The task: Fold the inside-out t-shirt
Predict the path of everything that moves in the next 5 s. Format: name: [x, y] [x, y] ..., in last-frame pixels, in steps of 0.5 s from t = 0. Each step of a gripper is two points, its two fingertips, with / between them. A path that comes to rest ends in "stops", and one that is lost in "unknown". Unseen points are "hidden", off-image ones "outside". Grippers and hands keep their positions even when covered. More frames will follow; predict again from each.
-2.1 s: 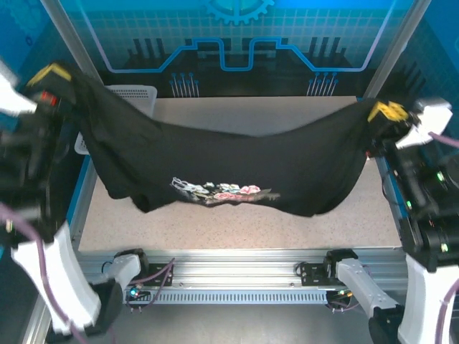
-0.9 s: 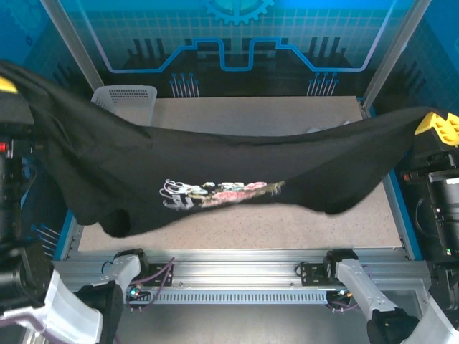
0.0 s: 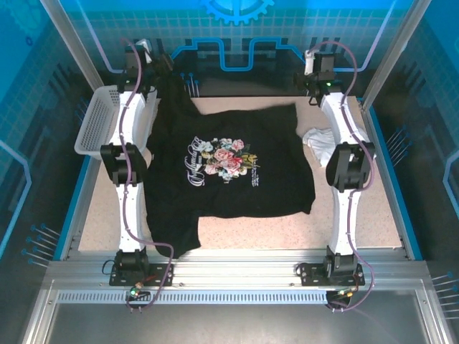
robot's left gripper: [155, 65]/[167, 60] [179, 123]/[194, 117] [230, 187]/[244, 192] [283, 197]/[289, 212] [283, 190]/[284, 191] [277, 190]/[277, 190] [265, 193]/[272, 198] [249, 197]/[256, 199] [242, 197]/[250, 198] [245, 201]/[255, 204] [270, 198]/[274, 200]
robot's right gripper: [297, 76]/[307, 76] [301, 162]/[314, 163] [303, 201]/[306, 202] [300, 183]/[300, 183] [296, 165]/[303, 167] [280, 180]/[294, 179] [283, 174]/[296, 175] [266, 174]/[278, 170] [255, 185]/[266, 179] [269, 185]/[269, 185] [284, 178]/[285, 178]

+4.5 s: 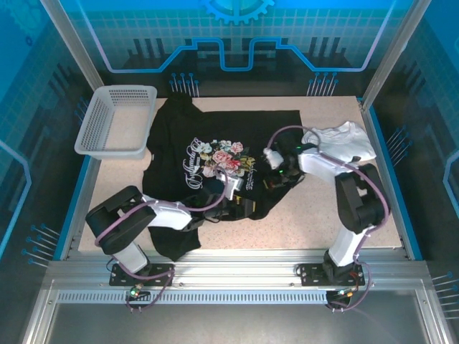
robot's left gripper: [244, 201]/[254, 204] [270, 198]/[274, 200] [269, 198]/[269, 198] [269, 199]/[269, 199] [268, 200]/[268, 200] [264, 200]/[265, 200] [265, 200]/[265, 200] [265, 199]/[266, 200] [265, 200]/[265, 200] [263, 196]/[263, 196] [259, 193]/[265, 196]
robot's right gripper: [268, 185]/[268, 185] [284, 178]/[285, 178] [279, 183]/[288, 183] [278, 185]/[289, 183] [284, 178]/[288, 177] [287, 173]/[288, 172] [280, 185]/[286, 184] [278, 182]/[282, 182] [280, 179]/[280, 179] [288, 182]/[288, 182] [298, 177]/[299, 177]

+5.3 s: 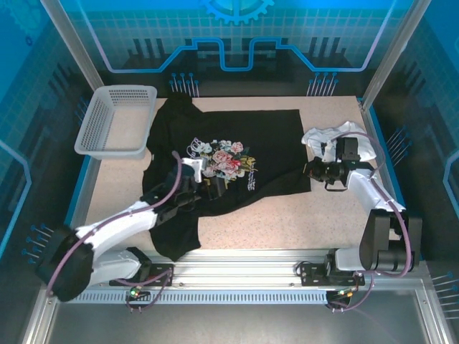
black floral-print t-shirt: [217, 164] [217, 162] [219, 158] [220, 155] [221, 153] [221, 153] [222, 145] [230, 149] [240, 168] [236, 175] [232, 182]
robot's left gripper: [211, 182]/[224, 182] [208, 174]/[221, 171] [231, 151]/[244, 149] [192, 215]/[208, 215] [193, 232]/[208, 233] [200, 234]/[201, 234] [175, 155]/[175, 155] [91, 103]/[91, 103] [140, 65]/[140, 65] [62, 84]/[62, 84] [30, 43]/[31, 43]
robot's right gripper: [305, 170]/[305, 170] [311, 165]/[311, 165] [317, 161]/[317, 161] [308, 166]/[308, 166] [308, 167]/[308, 167] [308, 167]/[309, 167] [315, 143]/[315, 143] [382, 116]/[382, 116] [339, 89]/[339, 89] [376, 100]/[376, 100] [415, 109]/[415, 109]

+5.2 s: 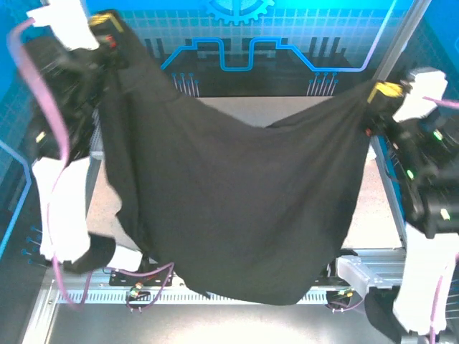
black floral-print t-shirt: [231, 185] [226, 171] [226, 168] [226, 167] [226, 167] [226, 167] [226, 167] [226, 167] [226, 166] [227, 164] [227, 155]
robot's left gripper: [108, 16]/[108, 16] [179, 73]/[186, 72] [180, 101]/[195, 95] [194, 176]/[210, 170] [192, 179]/[208, 173] [184, 188]/[201, 181] [168, 227]/[183, 220] [155, 249]/[169, 240] [171, 242]/[171, 242] [163, 213]/[164, 213] [157, 187]/[157, 187]
robot's right gripper: [379, 84]/[380, 84] [300, 89]/[301, 89] [288, 122]/[300, 122] [319, 194]/[332, 199] [320, 203]/[329, 208] [322, 203]/[323, 203] [317, 195]/[317, 195] [313, 190]/[313, 190] [315, 190]/[315, 190] [321, 191]/[322, 191] [320, 183]/[320, 183]

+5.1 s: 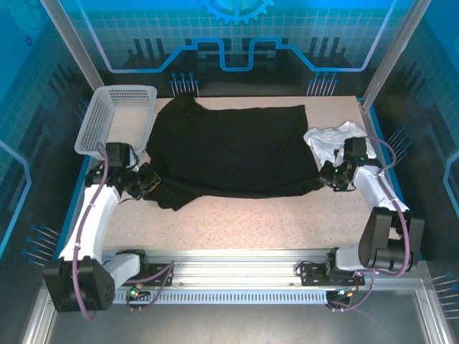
black floral-print t-shirt: [227, 153] [227, 148] [227, 148] [226, 145] [226, 145] [226, 146] [226, 150] [227, 164] [227, 173] stops
robot's left gripper: [157, 182]/[157, 182] [158, 166]/[158, 165] [159, 163]/[159, 163] [157, 153]/[160, 150] [160, 154]/[168, 144] [198, 176]/[207, 170] [195, 184]/[203, 179] [194, 208]/[204, 203] [195, 203]/[205, 198] stops
robot's right gripper: [320, 179]/[320, 179] [317, 169]/[318, 169] [314, 163]/[314, 163] [307, 144]/[312, 147] [299, 152]/[306, 155] [293, 167]/[299, 169] [296, 177]/[301, 178] [303, 205]/[310, 207] [300, 187]/[308, 190] [299, 167]/[307, 170] [309, 187]/[320, 192]

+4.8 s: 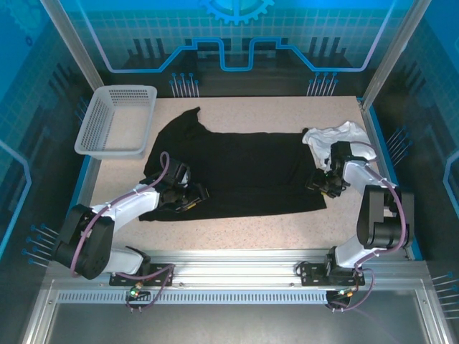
robot's left gripper: [195, 203]/[205, 197] [195, 203]/[205, 197] [195, 203]/[205, 197] [195, 203]/[205, 198] [194, 203]/[205, 198] [194, 203]/[205, 198] [194, 203]/[205, 198] [189, 199]/[200, 194] [157, 200]/[168, 190] [146, 208]/[153, 195] [148, 209]/[154, 196]
robot's right gripper: [310, 186]/[321, 192] [307, 186]/[317, 191] [305, 179]/[310, 182] [314, 164]/[318, 168] [269, 188]/[284, 182] [276, 195]/[290, 185] [279, 176]/[289, 170] [284, 168]/[295, 163] [224, 193]/[234, 182] [177, 213]/[182, 198] [177, 206]/[177, 205]

